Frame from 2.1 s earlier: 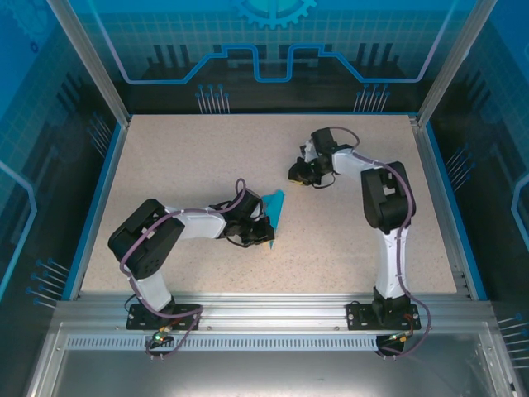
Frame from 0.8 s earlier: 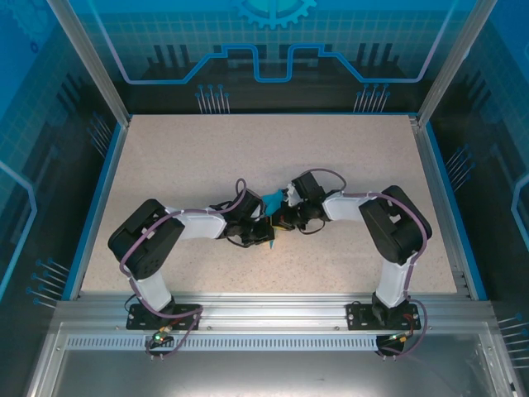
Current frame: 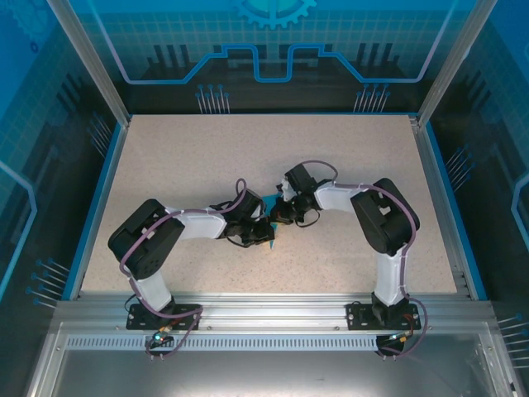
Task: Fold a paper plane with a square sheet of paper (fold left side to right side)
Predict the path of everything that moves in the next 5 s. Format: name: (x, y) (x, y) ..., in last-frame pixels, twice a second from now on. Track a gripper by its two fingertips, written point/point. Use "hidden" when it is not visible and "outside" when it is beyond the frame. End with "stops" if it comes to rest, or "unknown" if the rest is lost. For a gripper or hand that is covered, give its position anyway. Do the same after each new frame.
robot's left gripper: (272, 240)/(272, 240) (272, 240)/(272, 239) (271, 236)/(271, 235) (270, 234)/(271, 234) (270, 235)/(270, 235) (261, 242)/(266, 240) (250, 231)/(264, 229) (266, 222)/(279, 221) (272, 229)/(284, 228) (262, 221)/(276, 219) (267, 223)/(276, 220)
robot's right gripper: (272, 221)/(272, 221) (275, 209)/(275, 209) (276, 200)/(276, 200) (295, 177)/(295, 177) (283, 184)/(284, 185) (288, 185)/(296, 187) (293, 191)/(303, 194) (293, 194)/(304, 197) (283, 193)/(295, 197) (282, 198)/(290, 201) (282, 199)/(288, 202)

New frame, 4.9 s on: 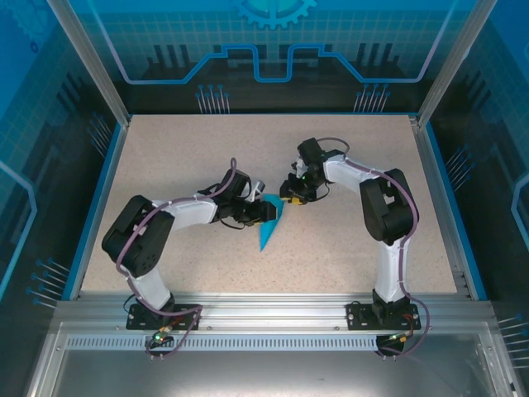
robot's left gripper: (267, 220)/(276, 217) (268, 226)/(276, 223) (268, 226)/(277, 223) (269, 226)/(277, 223) (269, 225)/(277, 222) (269, 225)/(277, 222) (267, 226)/(277, 223) (266, 234)/(282, 238) (269, 232)/(286, 239) (266, 233)/(276, 237) (259, 234)/(267, 236)
robot's right gripper: (282, 199)/(289, 202) (283, 205)/(287, 206) (283, 202)/(285, 203) (284, 201)/(285, 201) (284, 200)/(286, 201) (284, 199)/(285, 200) (285, 199)/(285, 199) (285, 199)/(285, 199) (285, 199)/(285, 199) (284, 199)/(286, 199) (291, 175)/(301, 179)

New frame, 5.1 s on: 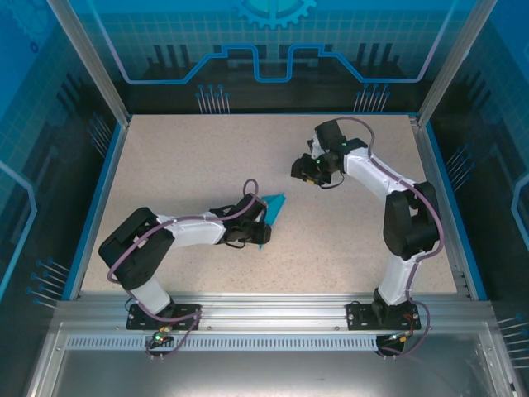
robot's left gripper: (259, 234)/(266, 235) (264, 234)/(270, 234) (264, 234)/(270, 234) (262, 232)/(273, 233) (265, 224)/(277, 225) (267, 228)/(283, 230) (268, 231)/(281, 234) (271, 232)/(276, 233) (273, 229)/(274, 229) (269, 226)/(269, 226) (268, 227)/(268, 227)
robot's right gripper: (293, 176)/(303, 180) (288, 191)/(296, 194) (276, 199)/(281, 201) (277, 194)/(282, 195) (277, 194)/(282, 196) (277, 194)/(282, 195) (278, 194)/(282, 195) (284, 196)/(291, 198) (291, 200)/(298, 203) (276, 204)/(281, 206) (266, 208)/(271, 210)

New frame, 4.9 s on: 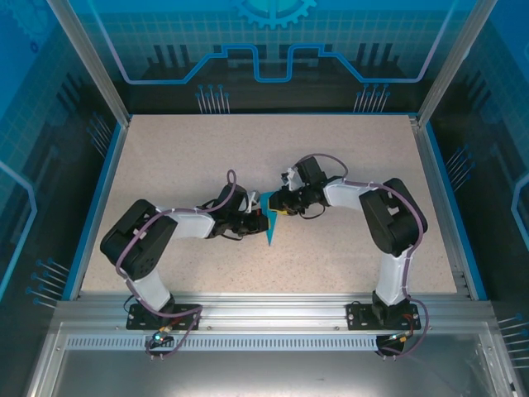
blue folded paper: (269, 211) (269, 211) (269, 211) (269, 212) (269, 212) (269, 215) (271, 213) (272, 212) (273, 211) (265, 206) (286, 217)
robot's left gripper: (269, 226)/(269, 226) (267, 228)/(268, 227) (261, 226)/(266, 225) (272, 236)/(276, 235) (271, 240)/(275, 240) (268, 249)/(272, 249) (256, 246)/(267, 247) (223, 221)/(245, 221) (220, 222)/(243, 222) (215, 221)/(239, 221) (214, 220)/(238, 220)
robot's right gripper: (268, 208)/(273, 210) (264, 208)/(269, 210) (266, 210)/(271, 212) (266, 210)/(271, 212) (267, 211)/(271, 213) (266, 214)/(271, 215) (270, 203)/(280, 205) (271, 211)/(289, 210) (280, 214)/(280, 214) (278, 208)/(278, 208) (300, 218)/(310, 219)

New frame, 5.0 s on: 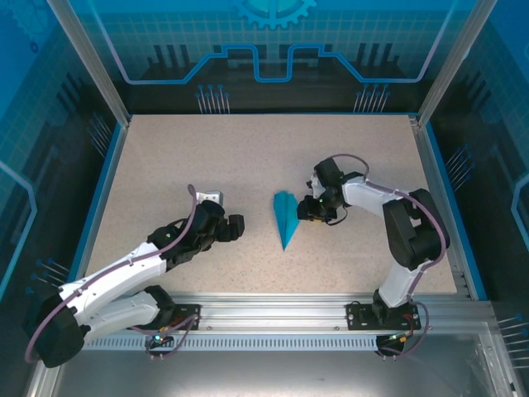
blue folded paper: (286, 217) (286, 217) (286, 217) (286, 217) (286, 217) (287, 210) (292, 193) (294, 186) stops
robot's left gripper: (214, 220)/(238, 220) (212, 219)/(241, 219) (212, 219)/(241, 219) (212, 219)/(241, 219) (212, 219)/(241, 219) (212, 219)/(241, 219) (212, 219)/(241, 219) (212, 220)/(241, 220) (212, 221)/(241, 221) (208, 218)/(237, 217) (171, 200)/(201, 192)
robot's right gripper: (300, 218)/(310, 219) (283, 221)/(300, 220) (283, 224)/(293, 224) (281, 220)/(292, 220) (280, 223)/(291, 223) (282, 224)/(285, 224) (296, 192)/(297, 192) (293, 196)/(297, 196) (292, 196)/(298, 196) (291, 186)/(304, 185) (337, 185)/(369, 184)

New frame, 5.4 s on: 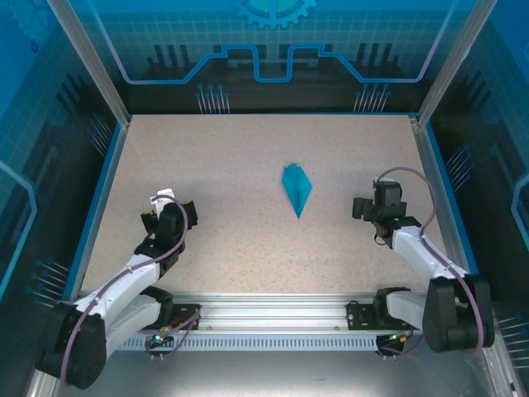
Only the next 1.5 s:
robot's left gripper: (153, 211)/(183, 203) (161, 199)/(189, 194) (171, 188)/(199, 186) (172, 187)/(199, 186)
robot's right gripper: (361, 204)/(391, 207) (351, 188)/(381, 186) (342, 189)/(369, 185) (341, 188)/(369, 184)

